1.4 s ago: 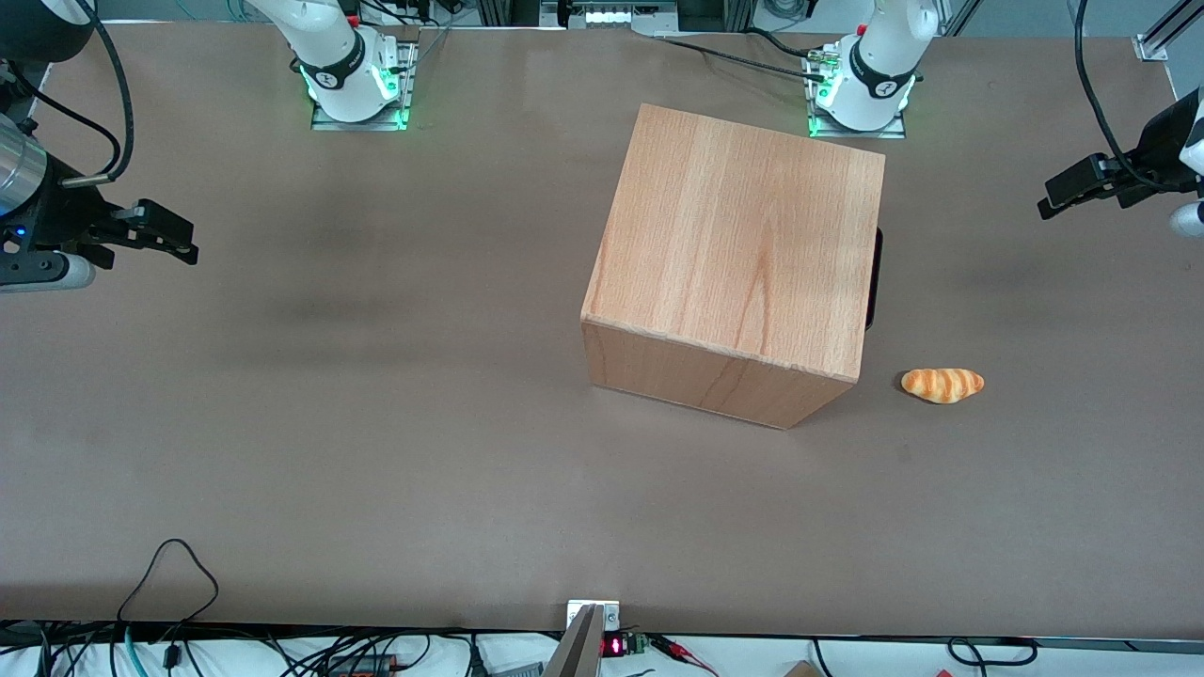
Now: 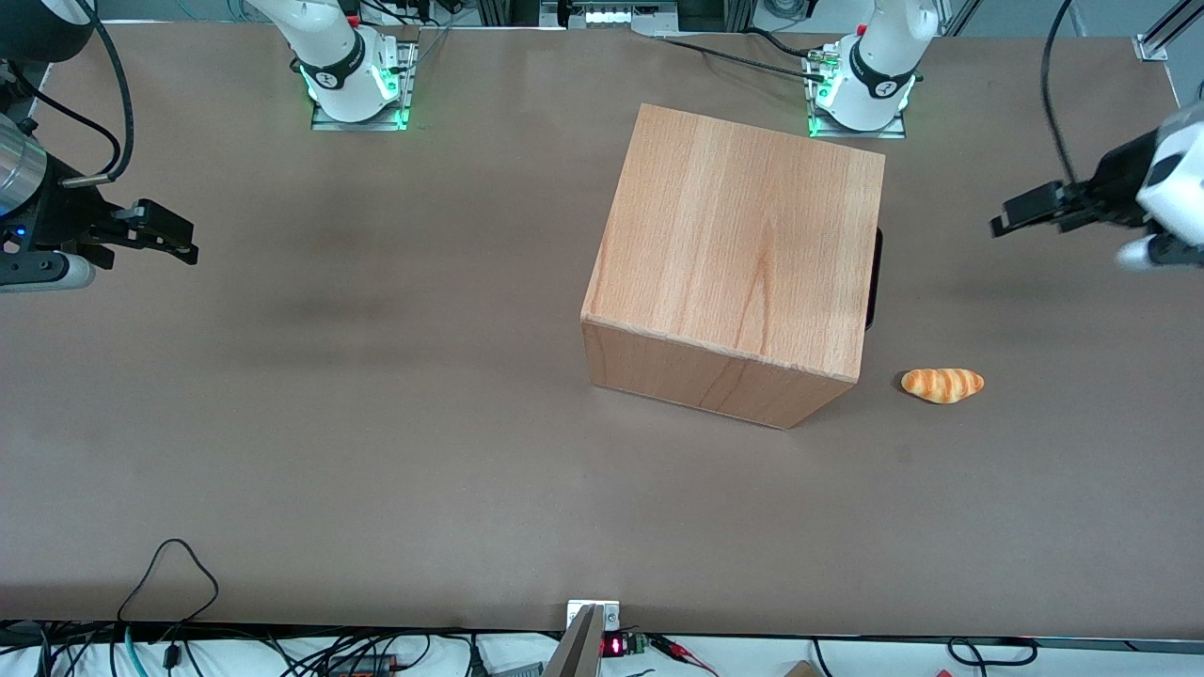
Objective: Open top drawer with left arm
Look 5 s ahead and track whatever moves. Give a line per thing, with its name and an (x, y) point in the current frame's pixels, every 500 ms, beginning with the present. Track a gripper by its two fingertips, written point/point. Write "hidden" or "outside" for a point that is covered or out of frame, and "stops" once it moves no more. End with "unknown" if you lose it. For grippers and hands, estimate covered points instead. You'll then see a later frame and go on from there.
wooden top drawer with black handle: (766, 275) (766, 275) (766, 275) (766, 275) (766, 275) (766, 275) (770, 275) (776, 276) (799, 280) (855, 289) (897, 296)
right gripper: (999, 216)/(993, 231) (952, 244)/(945, 262) (910, 267)/(902, 287) (892, 265)/(885, 285) (880, 264)/(873, 285) (879, 267)/(872, 287) (877, 274)/(870, 294) (875, 284)/(870, 303) (898, 292)/(892, 311) (957, 304)/(952, 323) (1005, 307)/(999, 327)

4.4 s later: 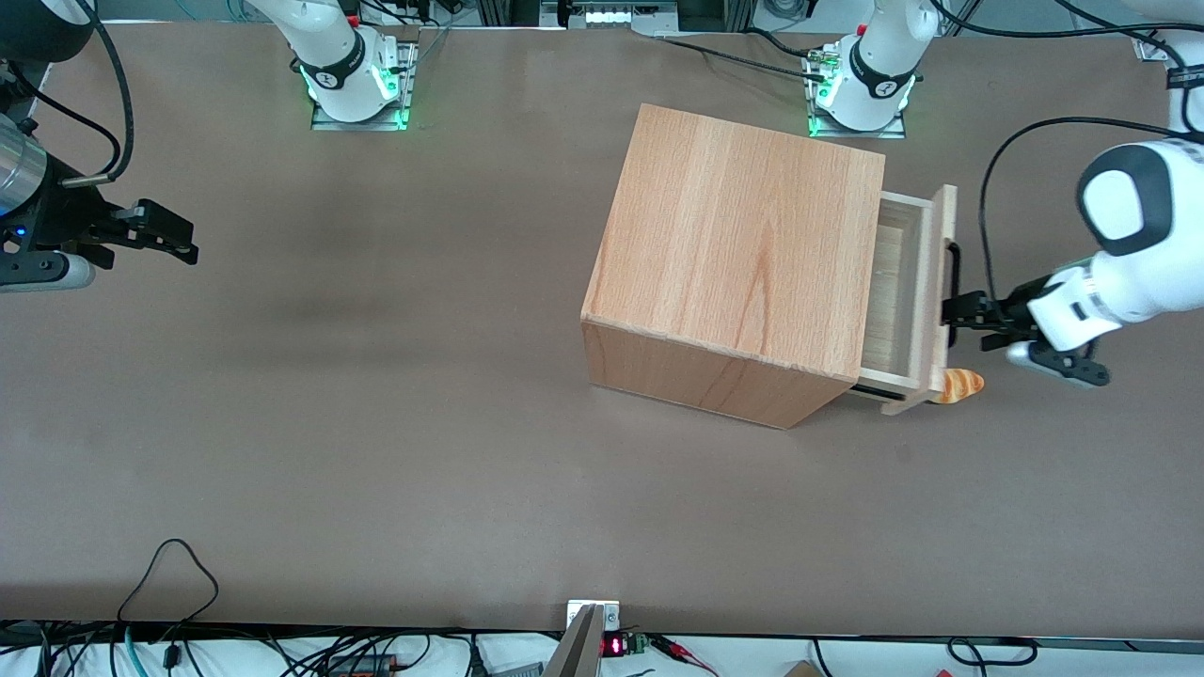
wooden top drawer with black handle: (845, 288) (887, 294) (919, 300) (929, 301) (939, 303) stops
right gripper: (946, 303)/(941, 322) (994, 306)/(988, 326) (1030, 308)/(1024, 329) (1040, 313)/(1035, 332) (1056, 316)/(1052, 330) (1076, 280)/(1071, 295) (1081, 234)/(1075, 250) (1062, 180)/(1056, 197) stops

